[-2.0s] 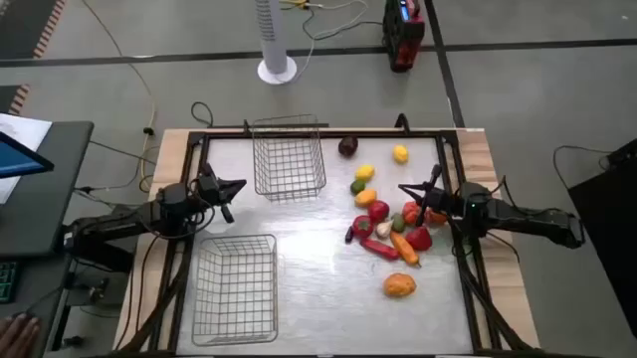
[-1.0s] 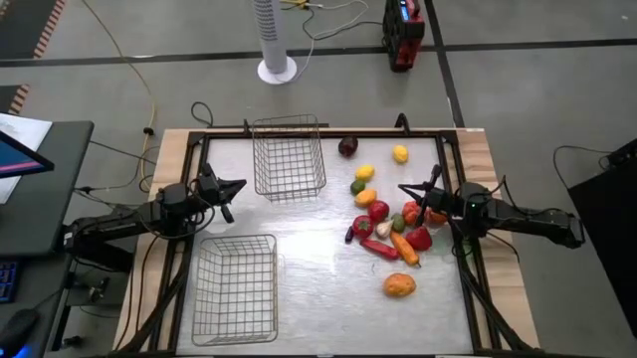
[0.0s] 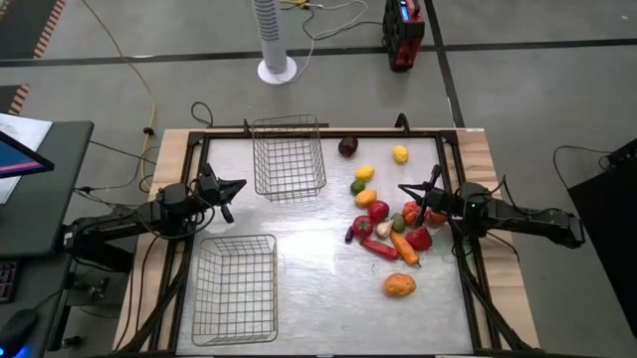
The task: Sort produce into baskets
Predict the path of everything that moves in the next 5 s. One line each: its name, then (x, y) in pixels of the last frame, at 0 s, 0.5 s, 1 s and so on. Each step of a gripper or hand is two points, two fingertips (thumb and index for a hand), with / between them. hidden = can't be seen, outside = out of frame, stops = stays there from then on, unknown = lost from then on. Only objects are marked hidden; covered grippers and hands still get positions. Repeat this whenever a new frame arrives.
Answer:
robot's left gripper: (246, 183)/(246, 183) (246, 183)/(246, 183) (246, 183)/(246, 183) (247, 184)/(247, 184) (243, 176)/(243, 176) (242, 175)/(242, 175) (239, 171)/(239, 171) (259, 162)/(261, 163) (275, 150)/(281, 154) (276, 159)/(281, 164) (277, 166)/(282, 171)
robot's right gripper: (398, 186)/(399, 184) (398, 186)/(399, 184) (398, 186)/(399, 184) (398, 186)/(399, 184) (403, 178)/(403, 176) (405, 175)/(405, 174) (409, 168)/(408, 168) (399, 173)/(400, 172) (390, 194)/(397, 183) (370, 192)/(380, 176) (364, 184)/(372, 168)

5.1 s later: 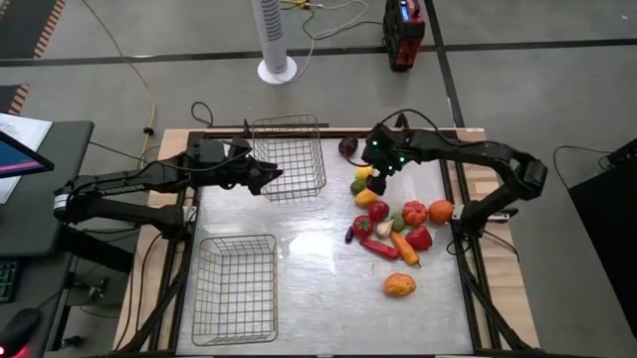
yellow lemon: (364, 173) (364, 173) (364, 173) (365, 173) (367, 174) (371, 171) (360, 163) (328, 157) (303, 163) (295, 175) (290, 185)
green lime: (358, 187) (358, 187) (358, 187) (355, 193) (348, 206) (342, 200) (344, 188) (336, 180) (331, 176) stops
robot's left gripper: (277, 167)/(282, 172) (276, 167)/(281, 171) (276, 167)/(281, 172) (281, 159)/(283, 165) (280, 162)/(283, 167) (280, 161)/(283, 167) (280, 160)/(283, 165) (279, 153)/(283, 162) (278, 168)/(279, 178) (268, 165)/(273, 172) (263, 162)/(269, 168)
robot's right gripper: (366, 184)/(373, 168) (369, 187)/(371, 170) (363, 178)/(363, 160) (364, 184)/(364, 167) (368, 185)/(367, 169) (371, 184)/(370, 172) (360, 175)/(362, 163) (311, 162)/(316, 151) (288, 163)/(293, 153) (296, 154)/(305, 133) (339, 177)/(343, 160)

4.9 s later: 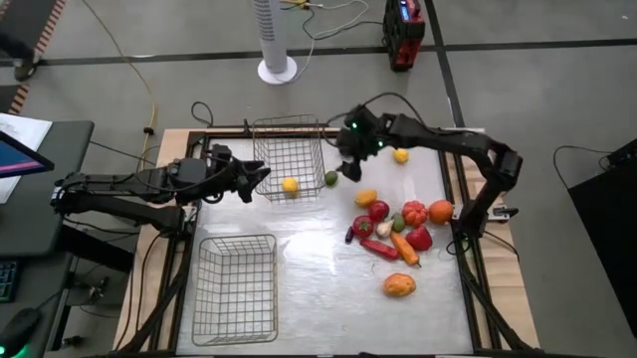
yellow-orange mango: (365, 198) (365, 198) (365, 198) (354, 192) (329, 175) (304, 157) stops
robot's right gripper: (336, 171)/(341, 153) (361, 198)/(361, 178) (361, 206)/(359, 188) (363, 208)/(362, 191) (338, 182)/(341, 167) (294, 159)/(301, 142) (318, 170)/(324, 149) (334, 188)/(339, 170) (330, 184)/(334, 163) (328, 187)/(330, 169) (332, 184)/(334, 173)

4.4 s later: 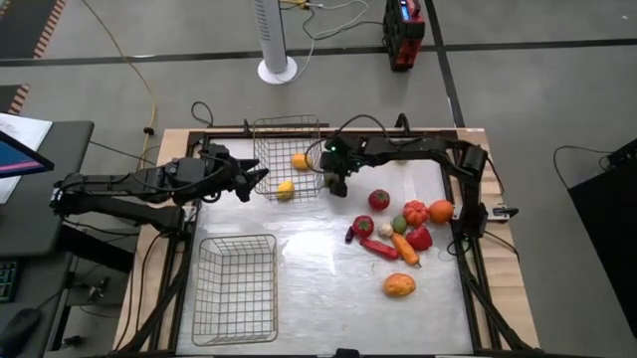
yellow lemon: (400, 154) (400, 154) (400, 154) (400, 154) hidden (400, 154) (400, 154) (400, 154) (400, 154) (400, 157) (392, 164)
green lime: (330, 178) (334, 170) (338, 162) (336, 157) (313, 169) (297, 162) (291, 164) (292, 179) stops
robot's right gripper: (325, 186)/(328, 167) (330, 184)/(331, 172) (340, 178)/(342, 166) (337, 158)/(341, 146) (307, 168)/(310, 155) (298, 167)/(302, 153) (288, 165)/(294, 153) (315, 155)/(326, 137) (379, 145)/(392, 136) (391, 162)/(408, 150) (391, 166)/(402, 157)

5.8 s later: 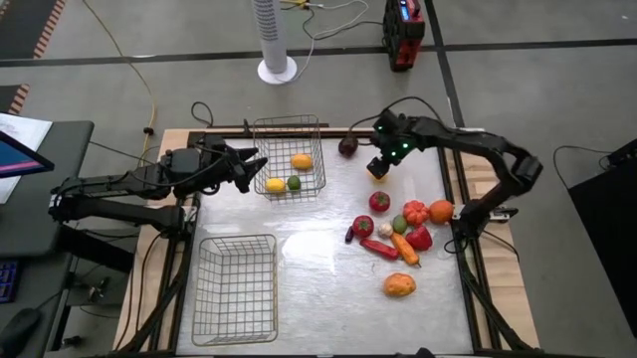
yellow lemon: (377, 174) (378, 175) (367, 172) (334, 165) (304, 165) (304, 180) stops
dark purple fruit: (347, 146) (347, 146) (347, 146) (347, 146) hidden (347, 146) (347, 146) (347, 147) (348, 148) (341, 158) (314, 197)
hand on the right: outside outside outside outside outside (362, 341)/(395, 345) (364, 337)/(397, 324) (370, 334)/(390, 317) (372, 337)/(390, 322) outside outside
robot's left gripper: (258, 150)/(267, 159) (262, 156)/(269, 165) (261, 156)/(268, 164) (258, 151)/(267, 159) (259, 153)/(267, 161) (262, 159)/(269, 166) (261, 158)/(268, 165) (258, 156)/(267, 162) (258, 156)/(266, 161) (259, 157)/(267, 164) (270, 173)/(275, 185)
robot's right gripper: (372, 172)/(381, 164) (372, 183)/(384, 172) (361, 183)/(366, 173) (324, 174)/(330, 161) (296, 170)/(303, 158) (331, 146)/(343, 132) (348, 151)/(354, 131) (345, 154)/(351, 135) (346, 154)/(351, 137) (340, 162)/(346, 146) (310, 212)/(310, 193)

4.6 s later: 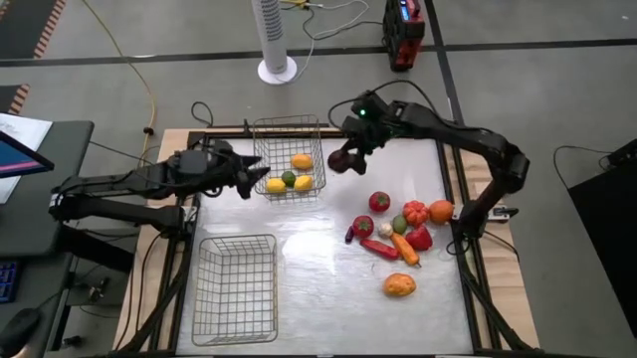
dark purple fruit: (339, 161) (308, 206) (285, 235) (276, 230) (278, 193) (295, 168) (285, 147) stops
red apple: (379, 201) (379, 201) (379, 201) hidden (379, 201) (379, 201) (379, 201) (379, 201) (360, 202) (337, 203) (313, 204)
robot's left gripper: (263, 161)/(271, 170) (269, 174)/(273, 188) (267, 182)/(267, 200) (252, 203)/(251, 217) (252, 199)/(251, 211) (251, 190)/(253, 199) (250, 183)/(253, 193) (249, 180)/(252, 190) stops
robot's right gripper: (336, 168)/(341, 152) (304, 220)/(303, 199) (280, 249)/(282, 230) (276, 244)/(278, 223) (272, 208)/(278, 186) (290, 171)/(301, 151) (341, 177)/(352, 156) (369, 206)/(379, 187) (377, 214)/(386, 196) (365, 206)/(372, 189) (321, 211)/(322, 188)

